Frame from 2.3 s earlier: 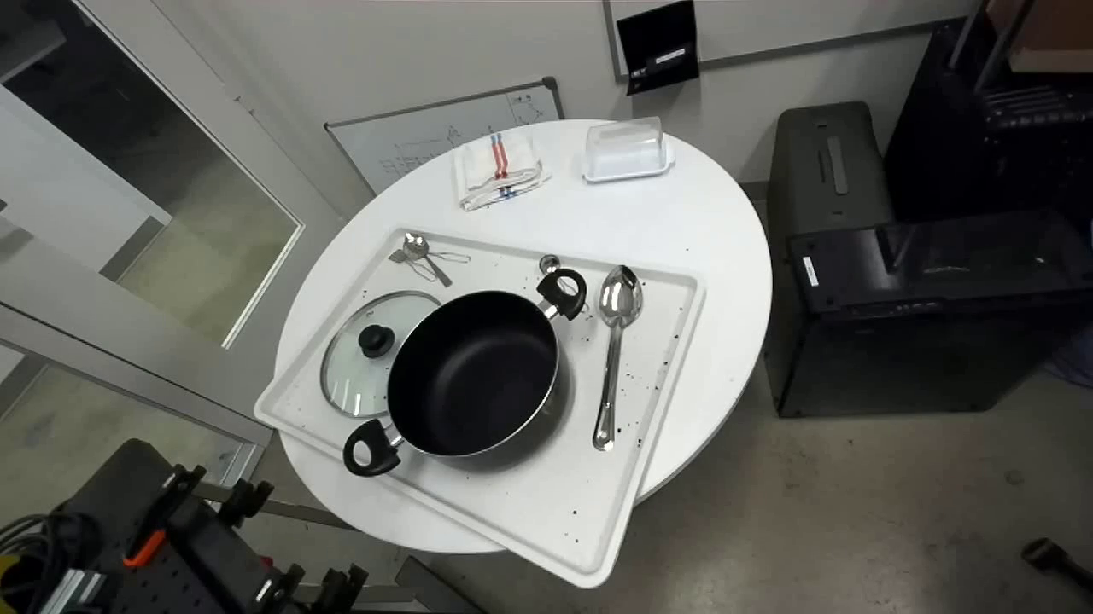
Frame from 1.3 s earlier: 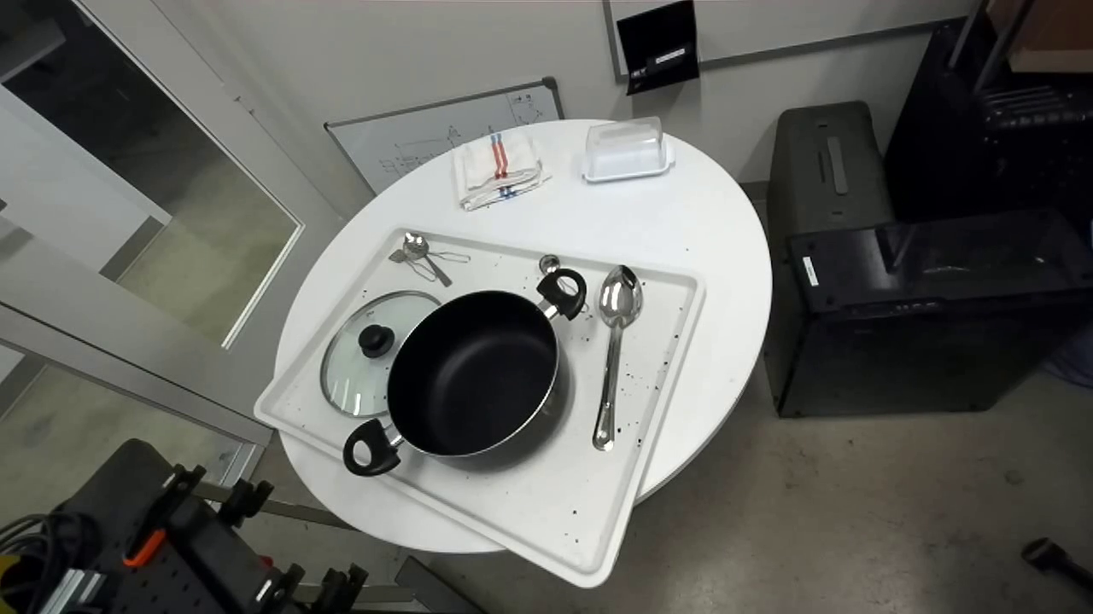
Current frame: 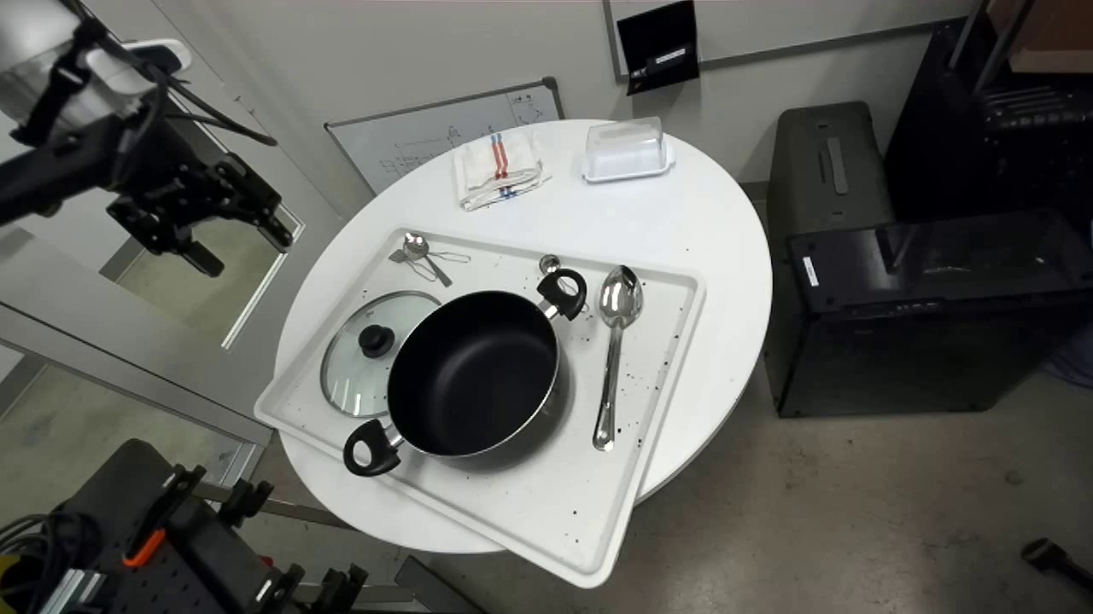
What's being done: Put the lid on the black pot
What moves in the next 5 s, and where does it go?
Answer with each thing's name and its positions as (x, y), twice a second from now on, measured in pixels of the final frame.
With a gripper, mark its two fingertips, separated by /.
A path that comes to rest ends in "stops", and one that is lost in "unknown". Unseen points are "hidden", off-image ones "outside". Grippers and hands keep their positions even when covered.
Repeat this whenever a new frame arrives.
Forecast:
glass lid with black knob: (384, 353) (384, 353) (384, 353) (384, 353) (384, 353) (384, 353) (384, 353) (384, 352) (375, 341) (353, 318) (333, 307)
gripper: (291, 250)/(227, 272) (331, 296)/(275, 318) (349, 329)/(297, 352) (367, 342)/(318, 364) (385, 335)/(340, 357) (391, 329)/(347, 351) (389, 334)/(359, 348) (387, 335)/(364, 346) (383, 325)/(360, 336) (355, 299)/(331, 312) (333, 285)/(308, 299)

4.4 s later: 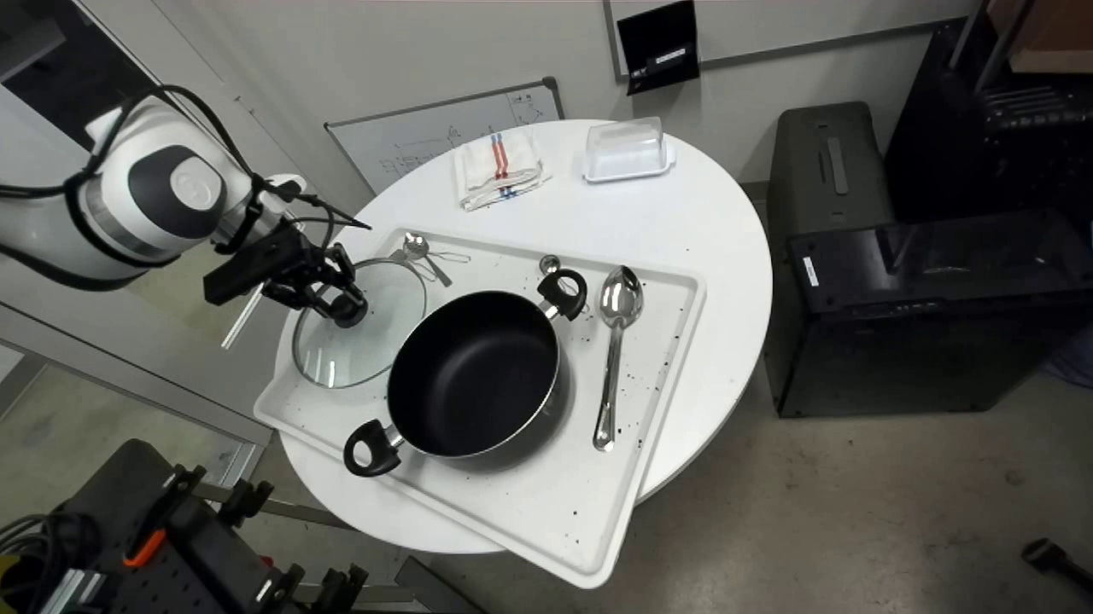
glass lid with black knob: (359, 321) (333, 309) (343, 298) (372, 306) (406, 324) (425, 340) (439, 354) (453, 369) (461, 370) stops
gripper: (361, 303)/(338, 316) (335, 288)/(310, 303) (339, 272)/(313, 286) (375, 284)/(348, 293) (409, 303)/(381, 306) (433, 323)/(405, 322) (445, 339)/(418, 334) (454, 358)/(428, 349) (461, 360)/(436, 351) stops

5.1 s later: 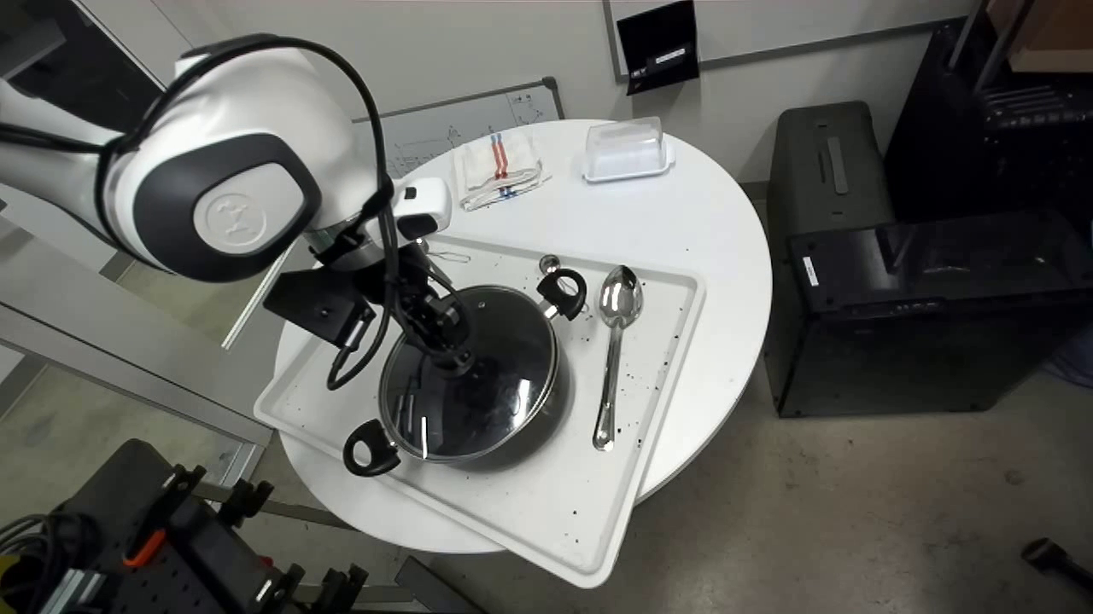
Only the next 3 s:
gripper: (467, 362)/(442, 352) (469, 364)/(445, 354) (472, 363)/(448, 352) (474, 358)/(450, 348) (465, 355)/(442, 344) (468, 346)/(430, 326) unknown

